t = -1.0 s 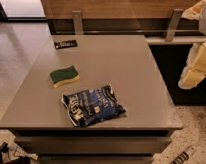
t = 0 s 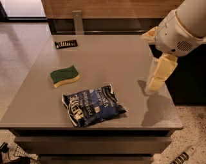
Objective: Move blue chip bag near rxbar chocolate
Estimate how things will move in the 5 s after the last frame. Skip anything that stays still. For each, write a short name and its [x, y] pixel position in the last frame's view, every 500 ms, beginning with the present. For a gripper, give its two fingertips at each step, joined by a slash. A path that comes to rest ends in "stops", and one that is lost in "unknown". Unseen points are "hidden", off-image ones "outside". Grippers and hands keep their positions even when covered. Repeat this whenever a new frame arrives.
blue chip bag: [92, 106] [92, 106] [92, 106] [92, 106] [91, 109] [90, 108] [89, 107] [89, 107] [89, 108] [89, 108] [93, 101]
robot gripper with yellow fingers: [141, 38]/[148, 93] [116, 53]/[127, 102] [102, 67]/[112, 113] [95, 81]/[105, 122] [92, 93]/[98, 121] [93, 94]/[95, 117] [94, 94]/[94, 112] [94, 94]/[94, 112] [94, 94]/[94, 112] [94, 94]/[94, 112] [98, 85]/[98, 104]

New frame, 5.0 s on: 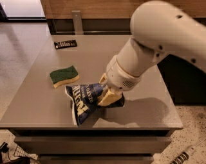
blue chip bag: [93, 101] [107, 77] [121, 51] [128, 27] [127, 17] [126, 12] [123, 17] [117, 14] [106, 14] [98, 20] [95, 24]
robot gripper with yellow fingers: [98, 85]/[98, 104] [113, 61]/[111, 82] [129, 35]/[125, 59] [137, 11]/[130, 37] [136, 1]/[128, 28] [135, 2]/[128, 22] [130, 6]/[125, 24] [124, 6]/[119, 22] [113, 7]/[108, 21] [103, 14]/[100, 26] [98, 18]/[97, 29]

